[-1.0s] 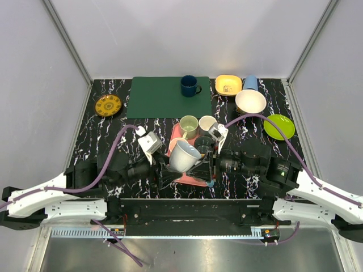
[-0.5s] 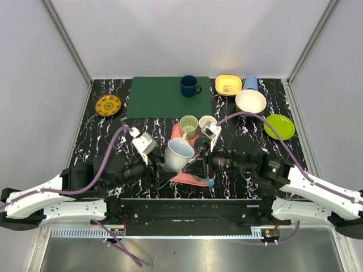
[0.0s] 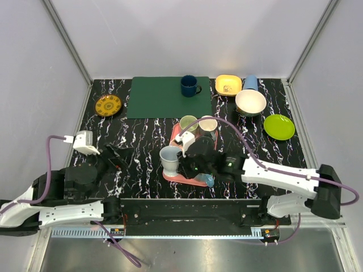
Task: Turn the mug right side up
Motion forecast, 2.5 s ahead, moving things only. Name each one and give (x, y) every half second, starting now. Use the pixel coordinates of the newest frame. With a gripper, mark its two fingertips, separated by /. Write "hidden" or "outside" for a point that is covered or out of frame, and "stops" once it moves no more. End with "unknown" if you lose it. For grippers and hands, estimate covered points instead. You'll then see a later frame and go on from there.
robot's left gripper: (116, 150)/(133, 148) (113, 152)/(129, 147) (115, 154)/(131, 149) (117, 154)/(135, 150) (118, 154)/(138, 150) (132, 154)/(153, 151)
robot's right gripper: (178, 170)/(180, 169) (177, 169)/(178, 168) (178, 175)/(180, 174) (176, 179)/(186, 173) (177, 143)/(197, 135) (227, 131)/(246, 135)

